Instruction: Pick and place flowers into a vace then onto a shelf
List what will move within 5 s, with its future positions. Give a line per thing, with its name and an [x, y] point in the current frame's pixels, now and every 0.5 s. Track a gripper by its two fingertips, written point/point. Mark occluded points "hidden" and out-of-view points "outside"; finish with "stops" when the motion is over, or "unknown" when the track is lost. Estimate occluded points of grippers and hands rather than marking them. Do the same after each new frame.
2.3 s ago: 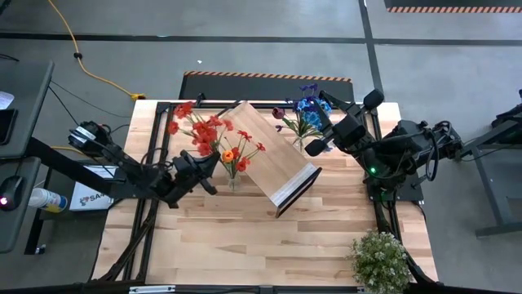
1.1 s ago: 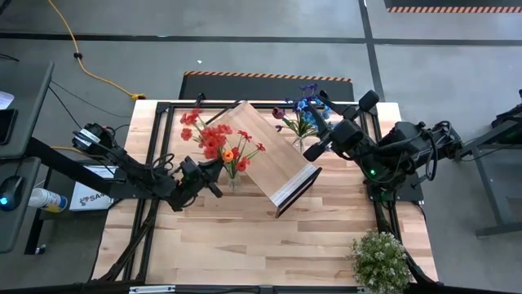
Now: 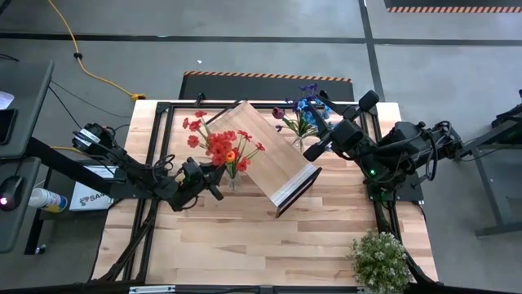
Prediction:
red flower sprig: [214, 145] [214, 155] [214, 164] stops
robot's left gripper: [223, 160]/[227, 164] [224, 161]/[232, 171] [225, 162]/[233, 174] [216, 166]/[226, 179] [209, 174]/[219, 188] [213, 188]/[220, 203] [215, 193]/[220, 208] [221, 184]/[227, 198] stops

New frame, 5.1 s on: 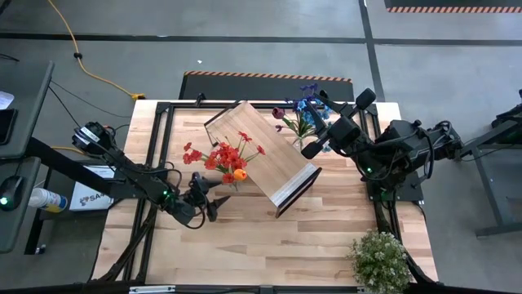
robot's left gripper: [222, 183]/[229, 197] [221, 181]/[229, 196] [224, 175]/[234, 190] [227, 172]/[236, 188] [228, 167]/[237, 182] [227, 165]/[238, 180] stops

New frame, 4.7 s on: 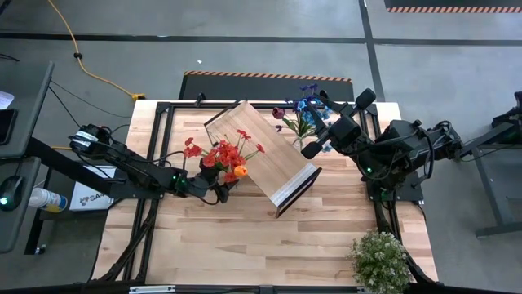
red flower sprig: [214, 159] [213, 158] [211, 156] [210, 154] [208, 146] [208, 145] [206, 148] [203, 152] [198, 151] [186, 137] [197, 109]
clear glass vase: [233, 180] [232, 180] [232, 179] [231, 177] [230, 177] [231, 177] [229, 182] [227, 188] [224, 190] [219, 167] [221, 136]
robot's left gripper: [228, 166]/[238, 181] [227, 164]/[238, 177] [226, 163]/[237, 175] [226, 164]/[235, 173] [227, 166]/[234, 173] [228, 167]/[234, 173] [227, 177]/[233, 183] [224, 181]/[230, 190] [222, 176]/[230, 185] [217, 152]/[226, 161] [215, 122]/[226, 130]
robot's right gripper: [306, 101]/[312, 95] [306, 101]/[312, 95] [306, 101]/[312, 95] [306, 101]/[312, 95] [306, 101]/[312, 95] [306, 101]/[312, 95] [306, 101]/[312, 95] [306, 101]/[312, 95] [306, 101]/[312, 95] [311, 98]/[318, 92] [327, 78]/[334, 73]

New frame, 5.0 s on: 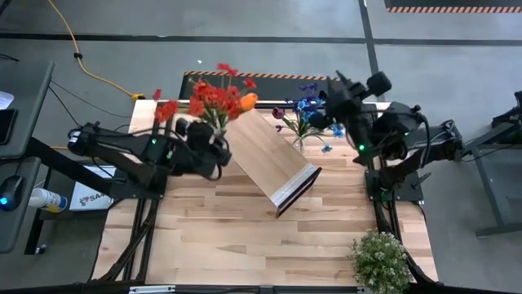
red flower sprig: [197, 109] [201, 98] [206, 87] [210, 92] [214, 97] stops
clear glass vase: [221, 136] [228, 126] [235, 116] [238, 121] [240, 126] stops
robot's left gripper: [215, 122]/[226, 130] [219, 101]/[230, 108] [230, 102]/[239, 109] [232, 109]/[240, 115] [235, 112]/[243, 119] [234, 113]/[244, 121] [236, 115]/[246, 124] stops
robot's right gripper: [327, 78]/[334, 73] [351, 60]/[359, 57] [364, 54]/[372, 51] stops

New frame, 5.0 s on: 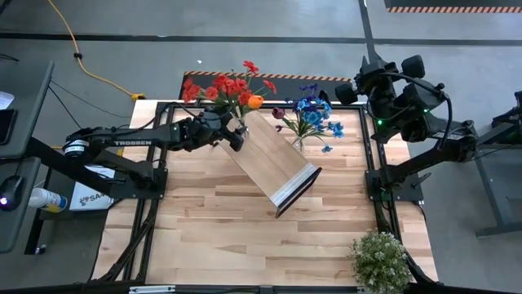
robot's left gripper: [233, 116]/[246, 128] [234, 118]/[247, 131] [230, 125]/[241, 140] [222, 140]/[231, 156] [218, 141]/[228, 157] [216, 142]/[226, 159] [214, 137]/[225, 154] stops
robot's right gripper: [364, 58]/[372, 54] [364, 58]/[372, 54] [364, 58]/[372, 54] [365, 57]/[373, 54] [398, 43]/[408, 41] [377, 51]/[385, 49] [381, 62]/[388, 60] [377, 83]/[384, 81] [368, 130]/[374, 128] [352, 140]/[356, 139] [336, 144]/[340, 144]

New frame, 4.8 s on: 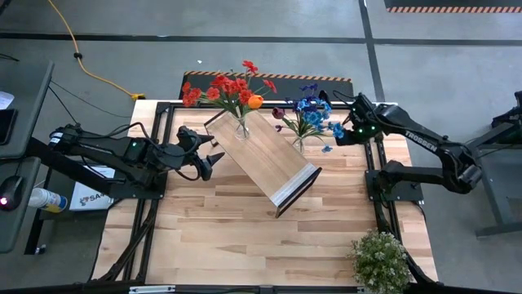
robot's right gripper: [345, 143]/[350, 142] [330, 138]/[334, 139] [329, 140]/[332, 140] [329, 138]/[334, 137] [328, 142]/[332, 143] [325, 137]/[328, 139] [329, 133]/[333, 135] [327, 140]/[330, 141] [323, 140]/[326, 140] [318, 142]/[321, 141] [314, 145]/[317, 143]

